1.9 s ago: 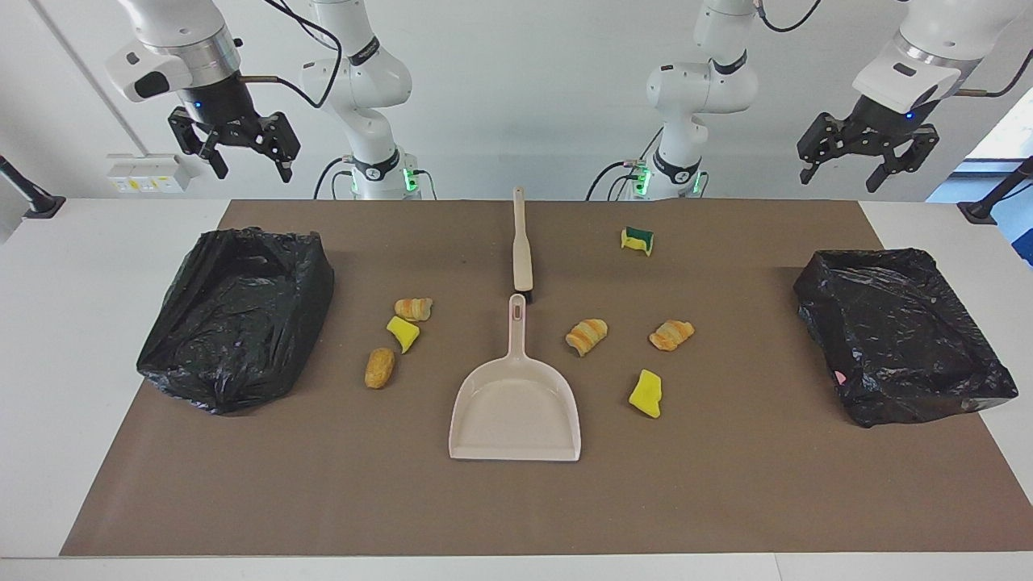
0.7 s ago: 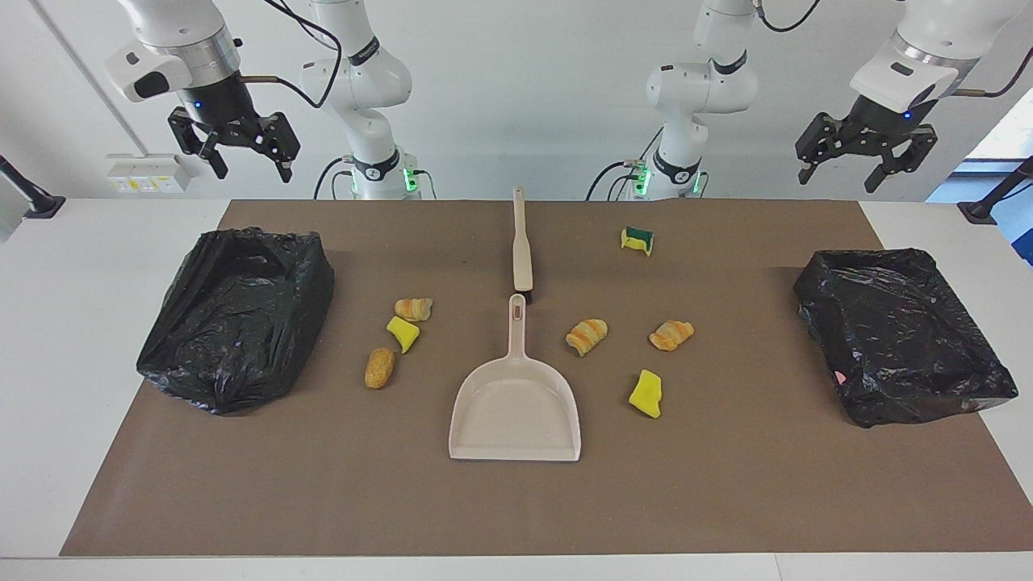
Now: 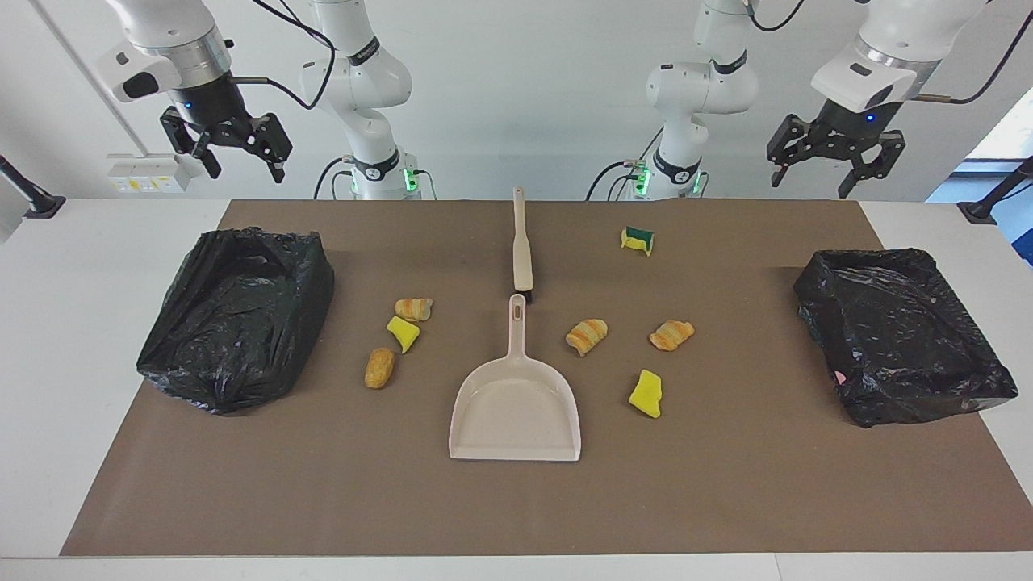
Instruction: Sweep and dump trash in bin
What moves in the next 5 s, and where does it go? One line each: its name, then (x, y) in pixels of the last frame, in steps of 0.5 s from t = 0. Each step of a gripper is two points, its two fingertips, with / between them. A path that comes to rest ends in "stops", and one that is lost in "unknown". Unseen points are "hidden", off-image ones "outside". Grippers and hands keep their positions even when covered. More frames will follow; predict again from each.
beige dustpan: (515, 399) (515, 399) (515, 399) (515, 399) (515, 399) (515, 399) (514, 399) (505, 403) (478, 374) (475, 341) (506, 323)
beige hand brush: (521, 249) (521, 249) (521, 249) (521, 249) (521, 249) (521, 249) (523, 249) (540, 254) (587, 288) (626, 312) (652, 262)
striped croissant: (586, 336) (586, 336) (586, 336) (586, 336) (586, 336) (586, 336) (586, 336) (587, 336) (611, 349) (640, 360) (651, 363)
robot's left gripper: (778, 183)/(840, 193) (649, 197)/(704, 205) (548, 207)/(595, 213) (506, 209)/(546, 216) (501, 214)/(537, 221) (501, 222)/(534, 227) (516, 223)/(526, 225) (535, 228)/(546, 229) (578, 261)/(589, 261) (619, 278)/(631, 279) (641, 222)/(653, 222)
robot's right gripper: (220, 175)/(278, 179) (223, 176)/(281, 181) (234, 191)/(291, 195) (324, 268)/(377, 270) (448, 320)/(496, 324) (493, 324)/(539, 324) (500, 327)/(530, 328) (496, 332)/(512, 331) (436, 309)/(451, 301) (389, 306)/(398, 293) (436, 308)/(440, 295)

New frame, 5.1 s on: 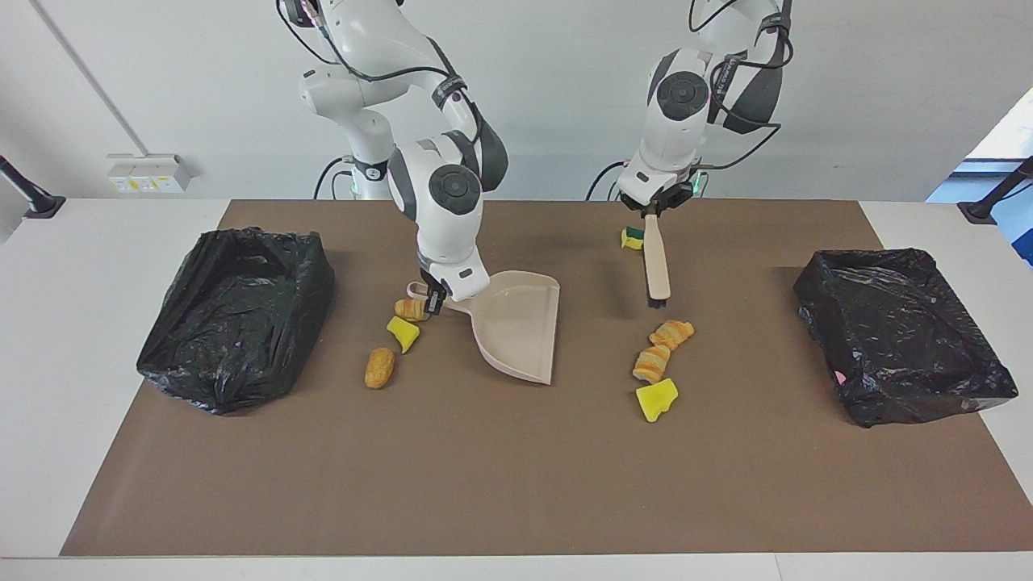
beige dustpan: (510, 321) (518, 308) stops
beige hand brush: (655, 255) (670, 222) (641, 198) (635, 222) (642, 262) (660, 289) (690, 307) (695, 312) (638, 294) (573, 278) (625, 302)
green and yellow sponge: (638, 240) (638, 240) (638, 241) (639, 250) (638, 296) (638, 311) (638, 311) (636, 311) (611, 303) (534, 287) (527, 286)
golden croissant: (671, 334) (671, 334) (671, 334) (671, 335) (669, 339) (667, 343) (665, 344) (665, 342) (615, 334) (549, 325) (540, 325)
robot's left gripper: (643, 216)/(655, 216) (633, 192)/(642, 185) (608, 185)/(613, 177) (603, 215)/(608, 206) (615, 254)/(623, 246) (629, 253)/(640, 249) (676, 266)/(689, 265) (683, 273)/(695, 273) (624, 259)/(635, 259) (561, 241)/(573, 243) (592, 248)/(604, 249)
robot's right gripper: (435, 309)/(439, 296) (447, 300)/(450, 287) stops

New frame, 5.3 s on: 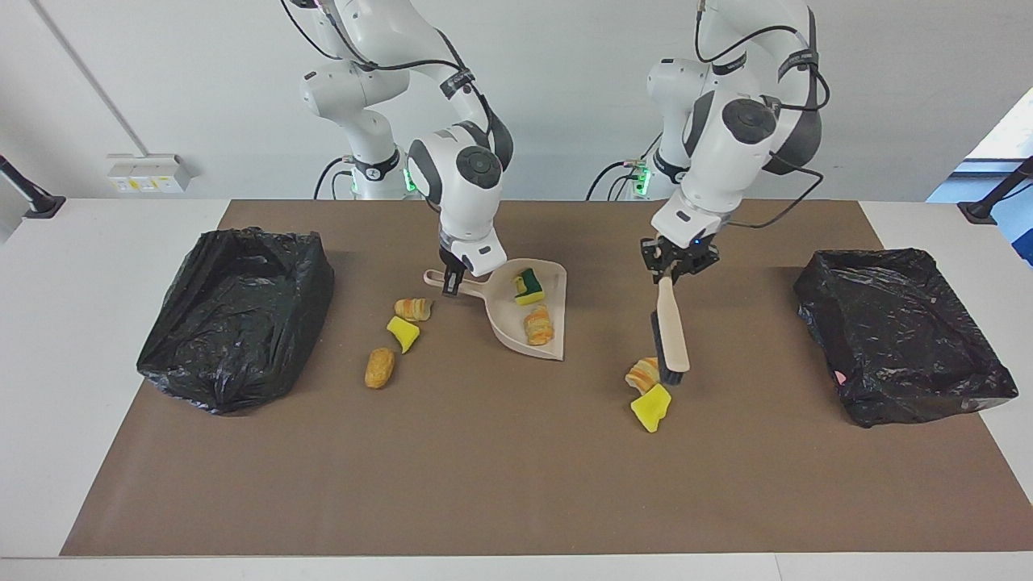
beige hand brush: (670, 323) (726, 388) (681, 371) (625, 336) (571, 294) (567, 275) (578, 258) (554, 247) (545, 228) (547, 206) (548, 186)
green and yellow sponge: (528, 286) (526, 287) (526, 287) (519, 289) (507, 288) stops
striped croissant: (647, 373) (647, 373) (633, 362) (592, 329) (538, 287) stops
golden croissant: (537, 326) (531, 328) (531, 328) (525, 325) (510, 316) stops
large yellow sponge piece: (650, 407) (650, 407) (628, 395) (585, 365) (531, 326) (532, 317) (552, 311) (541, 307) (552, 294) (558, 287) (558, 287)
robot's left gripper: (658, 282)/(670, 283) (724, 341)/(738, 344) (706, 339)/(719, 345) (640, 301)/(650, 308) (576, 256)/(586, 263) (575, 239)/(586, 243) (577, 216)/(589, 218) (557, 216)/(568, 218) (551, 191)/(561, 195) (556, 166)/(566, 171) (549, 147)/(560, 148)

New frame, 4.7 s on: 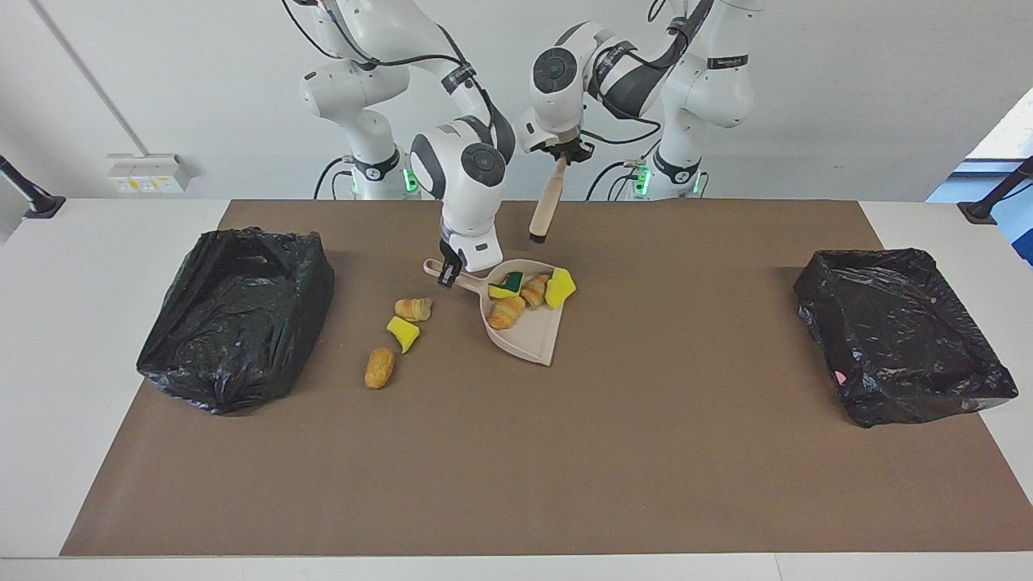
beige dustpan: (518, 305) (518, 305) (476, 310) (379, 303) (236, 283) (155, 270) (137, 271) (127, 270) (125, 261) (134, 221) (267, 260)
beige hand brush: (549, 197) (547, 179) (544, 192) (541, 204) (541, 213) (545, 221) stops
green and yellow sponge: (505, 284) (505, 284) (469, 285) (382, 275) (251, 254) (174, 244) (144, 248) (182, 272) (197, 279) stops
striped croissant: (534, 289) (534, 289) (500, 294) (411, 287) (279, 270) (208, 262) (188, 260) (215, 279) (221, 282) (221, 282) hidden
golden croissant: (507, 311) (507, 311) (464, 314) (367, 306) (228, 284) (150, 270) (138, 279) (210, 310) (220, 316) stops
large yellow sponge piece: (558, 287) (558, 287) (528, 293) (439, 289) (302, 275) (230, 271) (227, 282) (238, 279) (244, 281) (244, 281) hidden
robot's left gripper: (558, 158)/(568, 161) (540, 147)/(551, 147) (534, 162)/(544, 162) (528, 183)/(538, 182) (525, 189)/(535, 188) (533, 195)/(543, 194) (534, 193)/(544, 193) (537, 198)/(547, 198) (536, 199)/(546, 198) (529, 198)/(553, 197) (537, 212)/(565, 210)
robot's right gripper: (447, 287)/(452, 276) (447, 287)/(452, 276) (427, 284)/(435, 273) (309, 265)/(322, 254) (151, 225)/(167, 216) (83, 209)/(101, 201) (43, 212)/(60, 203) (24, 213)/(39, 202) (18, 202)/(33, 190) (24, 150)/(41, 139) (191, 187)/(209, 180)

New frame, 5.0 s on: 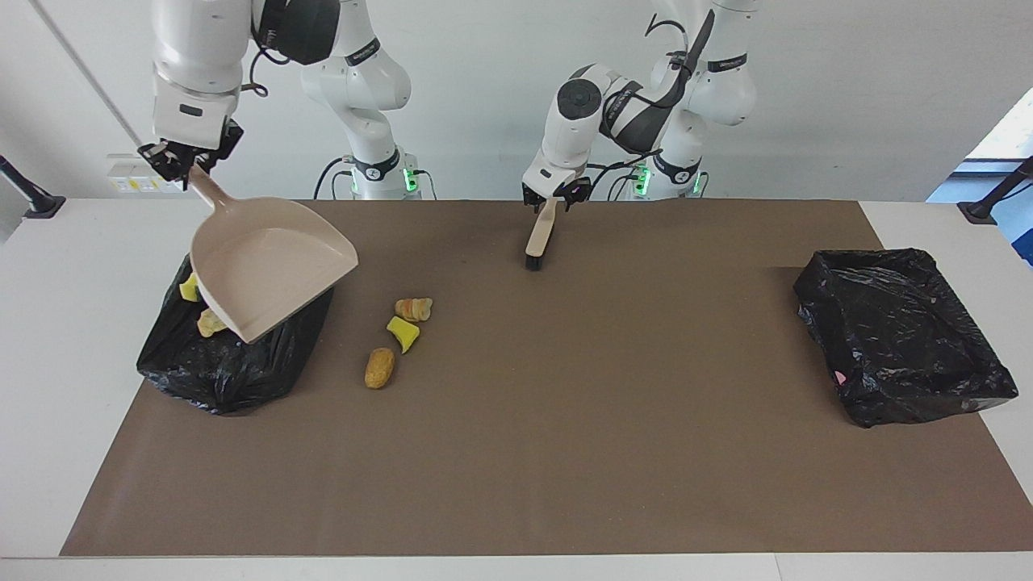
beige dustpan: (265, 258) (358, 318) (439, 364) (513, 382) (543, 384) stops
robot's left gripper: (536, 211)/(564, 209) (594, 214)/(633, 217) (690, 193)/(746, 201) (744, 159)/(803, 165) (760, 163)/(819, 168) (774, 161)/(836, 164) (768, 150)/(831, 154) (720, 184)/(781, 194) (606, 252)/(656, 264) (546, 289)/(591, 301) (537, 318)/(581, 327)
robot's right gripper: (186, 186)/(205, 179) (329, 234)/(347, 232) (443, 287)/(459, 288) (532, 306)/(547, 308) (544, 313)/(559, 314) (537, 254)/(580, 256) (533, 163)/(575, 165) (540, 167)/(576, 172) (541, 187)/(575, 193) (549, 188)/(569, 191) (543, 183)/(553, 184)

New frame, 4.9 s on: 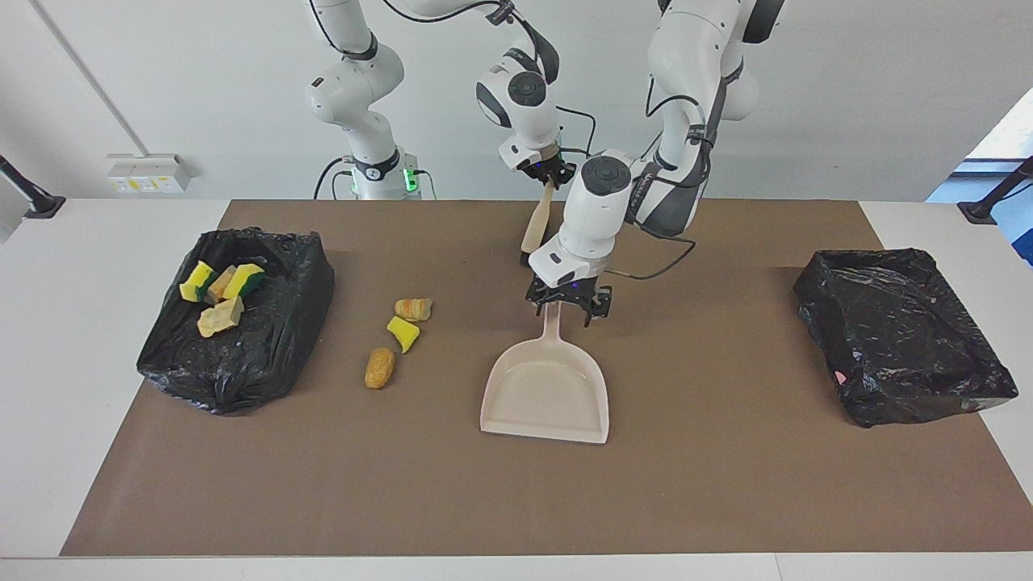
beige dustpan: (546, 379) (546, 383) (550, 384) (565, 366) (564, 337) (551, 305) (546, 292) stops
beige hand brush: (539, 218) (490, 214) (438, 222) (393, 271) (394, 282) (428, 276) (471, 268) (457, 265) (386, 293) (358, 329) (404, 316)
small striped pastry: (413, 308) (413, 308) (413, 308) (413, 308) (424, 305) (454, 298) (471, 294) (476, 292) stops
small yellow sponge piece: (403, 332) (403, 332) (404, 333) (406, 334) (419, 331) (451, 325) (494, 318) (513, 315) stops
oval brown bread roll: (379, 368) (379, 368) (379, 368) (379, 368) (379, 368) (379, 368) (379, 368) (379, 368) (380, 368) (387, 363) (432, 337)
robot's left gripper: (540, 314)/(584, 324) (538, 326)/(563, 331) (558, 331)/(573, 334) (599, 313)/(612, 322) (606, 304)/(613, 315) (589, 273)/(592, 284) (587, 266)/(590, 277) (589, 265)/(593, 276) (591, 265)/(595, 276) (591, 265)/(595, 276) (581, 257)/(586, 267)
robot's right gripper: (548, 185)/(557, 187) (504, 171)/(514, 174) (436, 184)/(447, 186) (361, 233)/(373, 232) (371, 237)/(383, 235) (421, 229)/(432, 227) (470, 223)/(480, 221) (478, 212)/(488, 209) (366, 241)/(379, 239) (319, 295)/(332, 293) (390, 265)/(402, 262)

